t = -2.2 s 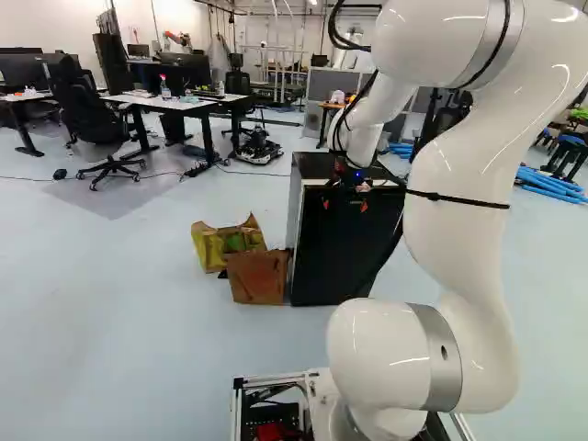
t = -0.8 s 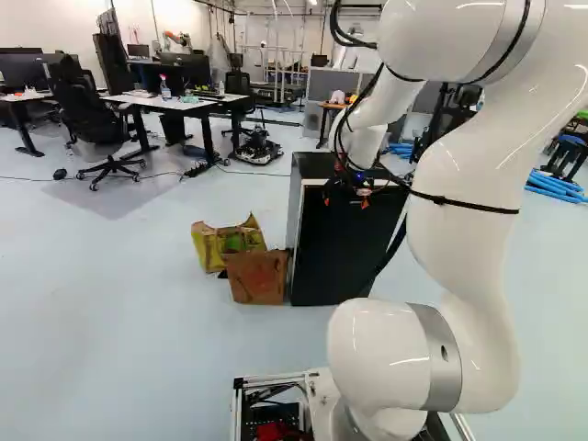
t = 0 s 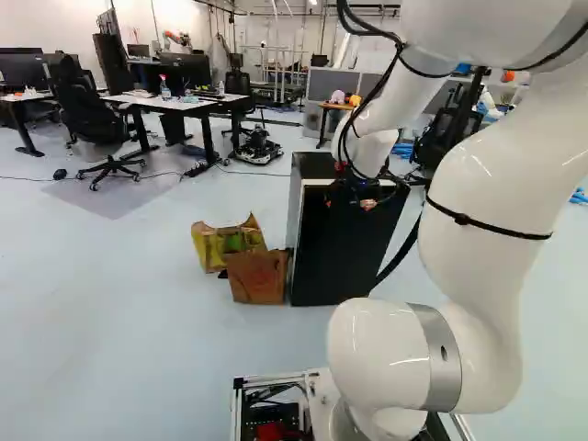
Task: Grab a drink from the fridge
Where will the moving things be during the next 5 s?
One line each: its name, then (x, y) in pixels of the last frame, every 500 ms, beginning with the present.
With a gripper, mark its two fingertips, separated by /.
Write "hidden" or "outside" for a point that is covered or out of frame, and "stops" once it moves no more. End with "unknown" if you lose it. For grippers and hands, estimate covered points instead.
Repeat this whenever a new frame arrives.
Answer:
robot's right gripper: (329, 204)/(364, 207) (328, 197)/(364, 200) (329, 182)/(364, 186) (329, 170)/(364, 174) (329, 165)/(362, 168) (327, 160)/(360, 163) (326, 158)/(358, 161) stops

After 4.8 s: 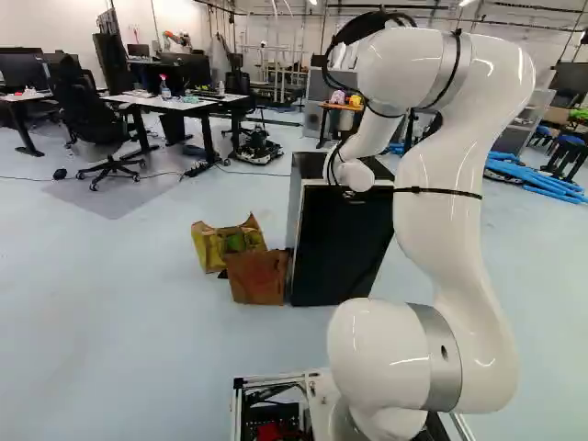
robot's right gripper: (327, 155)/(356, 158) (328, 154)/(357, 156) (328, 153)/(357, 157) (336, 154)/(348, 155) (337, 149)/(348, 151) (338, 143)/(349, 145) (337, 144)/(348, 145) (333, 145)/(345, 147) (327, 151)/(340, 152) (320, 162)/(334, 164) (316, 178)/(330, 178)

